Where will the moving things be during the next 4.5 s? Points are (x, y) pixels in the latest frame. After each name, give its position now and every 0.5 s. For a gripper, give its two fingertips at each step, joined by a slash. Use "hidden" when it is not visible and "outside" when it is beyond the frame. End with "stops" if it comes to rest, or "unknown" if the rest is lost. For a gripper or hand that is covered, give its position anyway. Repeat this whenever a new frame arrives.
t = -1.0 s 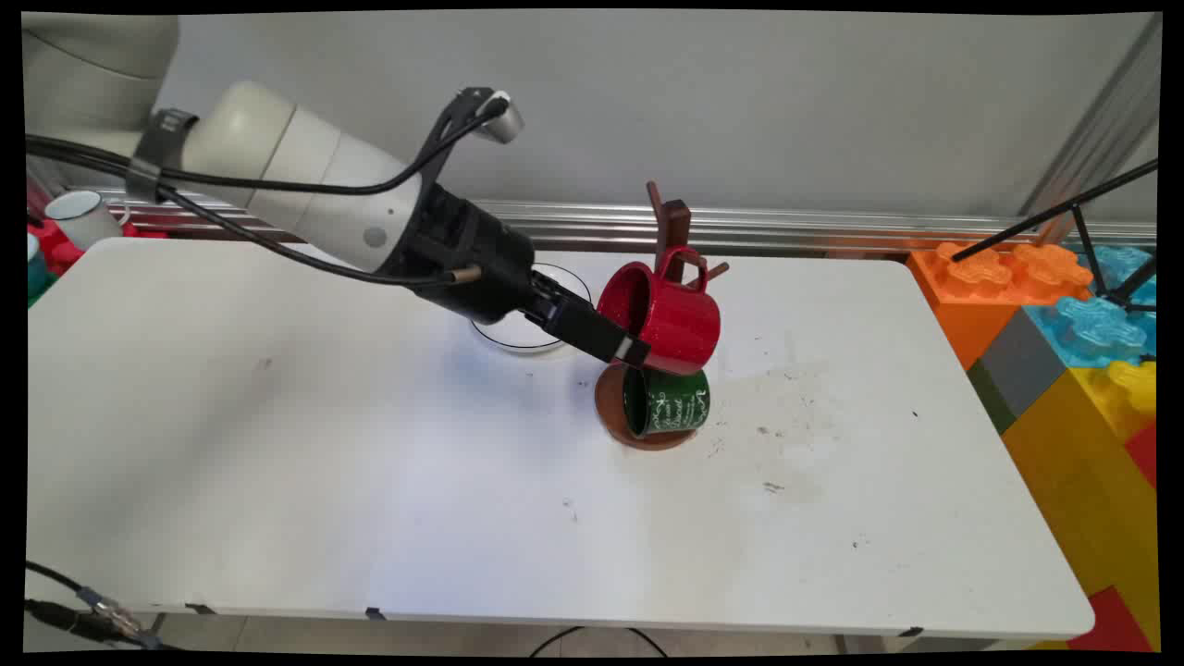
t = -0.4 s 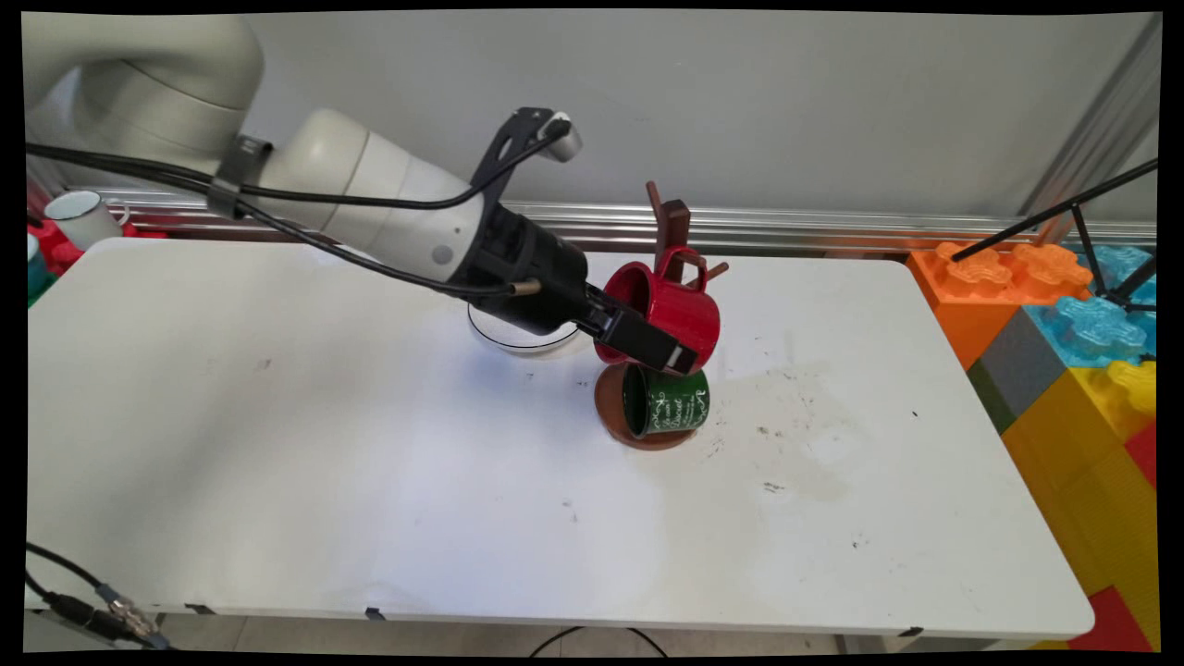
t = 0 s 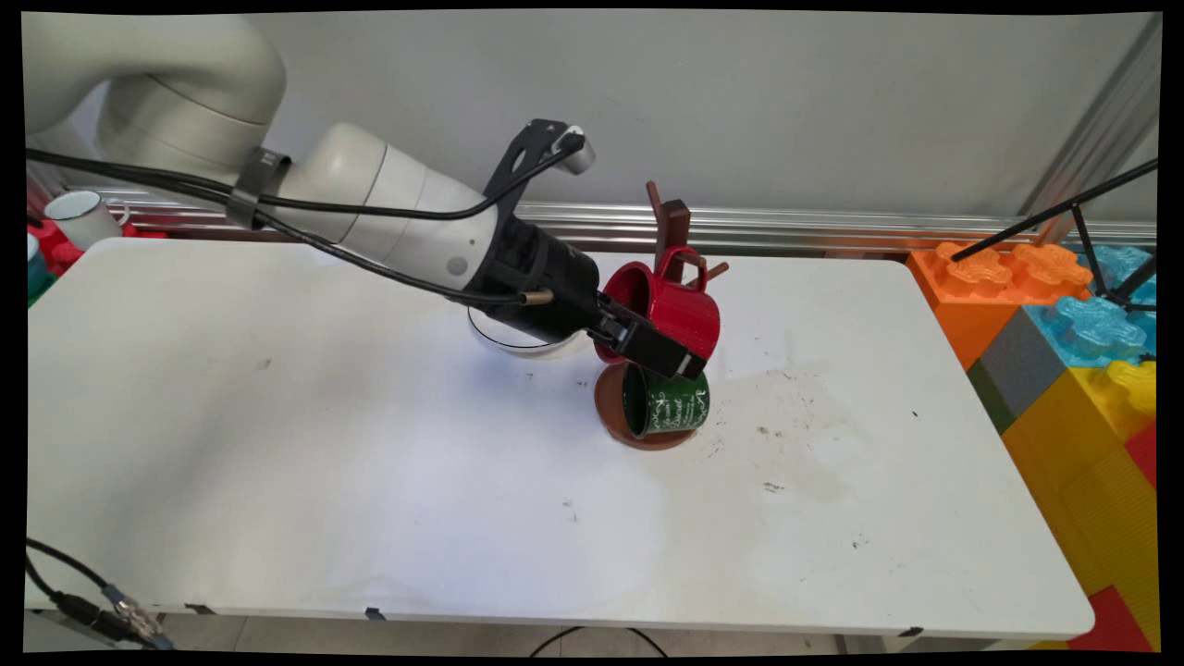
red mug: (662, 314) (667, 318) (678, 315) (688, 321) (615, 334) (525, 340) (454, 337) (432, 340) (444, 352) (465, 367)
robot gripper: (703, 370)/(673, 352) (694, 355)/(683, 348) (700, 350)/(694, 345) (703, 362)/(697, 354) (616, 379)/(616, 370) (512, 389)/(514, 380) (434, 384)/(439, 375) (411, 382)/(417, 374) (425, 389)/(431, 382) (448, 399)/(454, 392)

